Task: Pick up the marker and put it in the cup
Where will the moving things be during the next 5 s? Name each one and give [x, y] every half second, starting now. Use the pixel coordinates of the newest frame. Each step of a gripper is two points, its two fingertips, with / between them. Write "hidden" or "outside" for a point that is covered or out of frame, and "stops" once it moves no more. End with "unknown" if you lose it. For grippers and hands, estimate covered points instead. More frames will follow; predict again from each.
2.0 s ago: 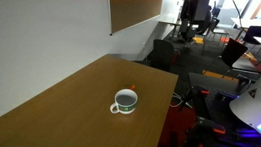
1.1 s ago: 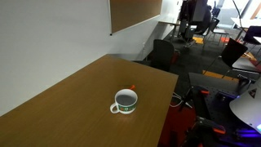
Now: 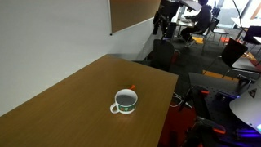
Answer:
gripper: [154, 35]/[161, 43] [146, 43]/[157, 50] [146, 45]/[157, 52] [142, 52]/[153, 60] [137, 60]/[147, 67] [132, 65]/[140, 74] [130, 73]/[139, 81] [130, 75]/[139, 83] [130, 77]/[139, 85] [127, 79]/[136, 87] [125, 82]/[134, 89]

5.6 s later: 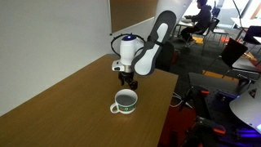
orange marker: [129, 89] [129, 89] [128, 89] [128, 88] [128, 82] [125, 80] [121, 80] [119, 81] [117, 83] [120, 86] [125, 88]
gripper: [123, 85]/[132, 91] [124, 88]/[130, 92] [125, 90]/[127, 91] [127, 88]/[128, 89] [127, 81]/[129, 82] [123, 80]/[125, 81] [119, 80]/[121, 82] [117, 81]/[120, 83] [115, 84]/[118, 85] [118, 87]/[122, 88] [125, 90]/[129, 90]

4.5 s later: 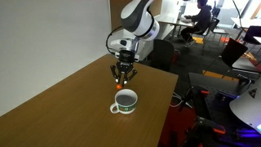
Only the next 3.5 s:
orange marker: [120, 86] [125, 88] [126, 92] [124, 95] [123, 97] [124, 99] [125, 100] [127, 102]
gripper: [118, 88]/[122, 88] [125, 90]/[129, 91] [125, 93]/[129, 93] [124, 95]/[127, 96] [122, 97]/[125, 97] [120, 98]/[127, 98] [115, 91]/[131, 92] [117, 83]/[134, 85]

